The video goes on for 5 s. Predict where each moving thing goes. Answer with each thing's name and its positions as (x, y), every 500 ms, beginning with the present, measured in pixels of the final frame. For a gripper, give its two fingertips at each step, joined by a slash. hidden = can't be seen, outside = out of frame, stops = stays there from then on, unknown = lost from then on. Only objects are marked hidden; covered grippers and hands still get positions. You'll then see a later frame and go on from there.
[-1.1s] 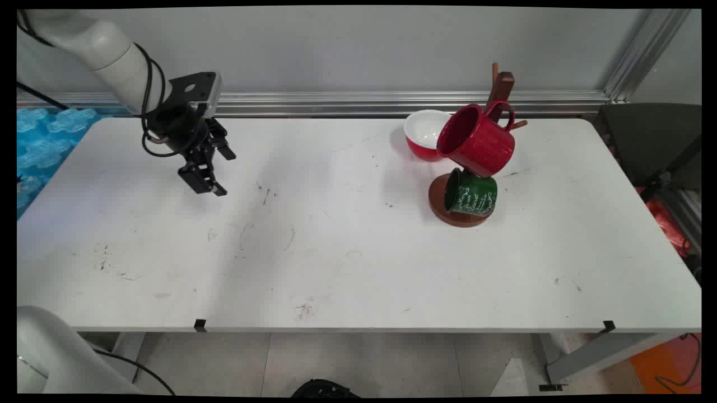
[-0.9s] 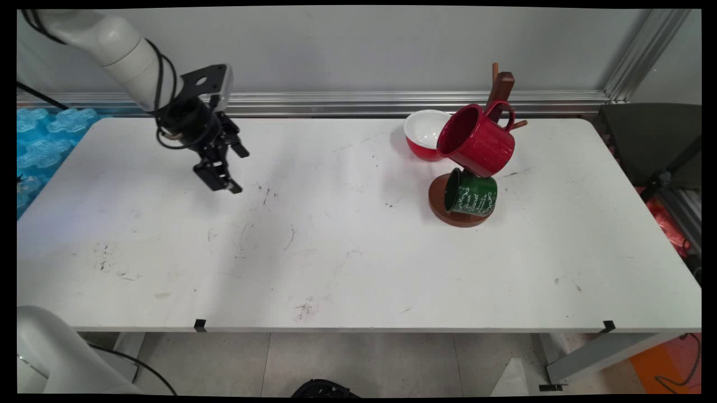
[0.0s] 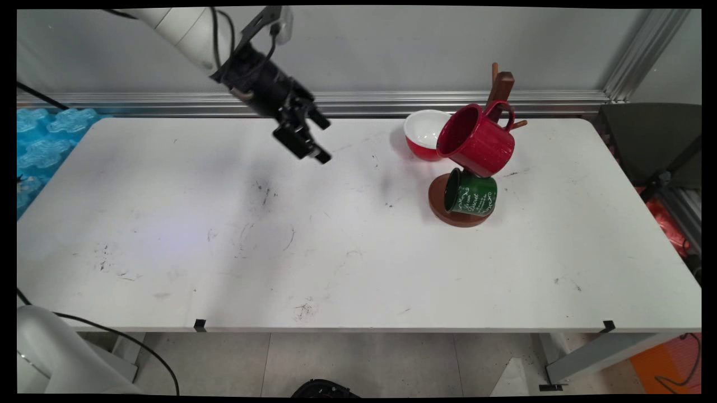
robot gripper: (327, 160)/(328, 125) (369, 150)/(368, 116) (408, 150)/(404, 116) (439, 156)/(432, 121) (465, 158)/(457, 125) (474, 157)/(467, 130) (478, 154)/(472, 135) (481, 152)/(476, 141) (481, 150)/(476, 141) (479, 154)/(474, 144) (479, 158)/(473, 148)

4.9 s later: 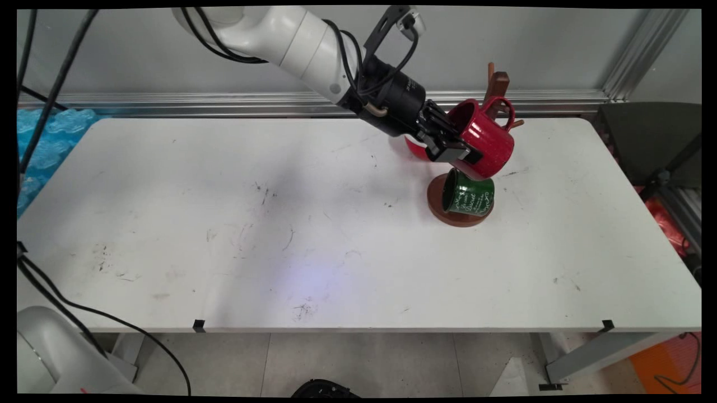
red mug: (479, 139) (472, 141) (447, 140) (390, 134) (350, 137) (320, 141) (306, 147) (311, 157) (315, 165) stops
robot gripper: (479, 158)/(474, 148) (472, 160)/(466, 150) (444, 159)/(440, 149) (385, 153)/(384, 143) (339, 154)/(341, 146) (310, 158)/(311, 149) (296, 164)/(299, 155) (303, 174)/(305, 165) (308, 181)/(309, 173) (309, 191)/(313, 171) (308, 198)/(317, 166)

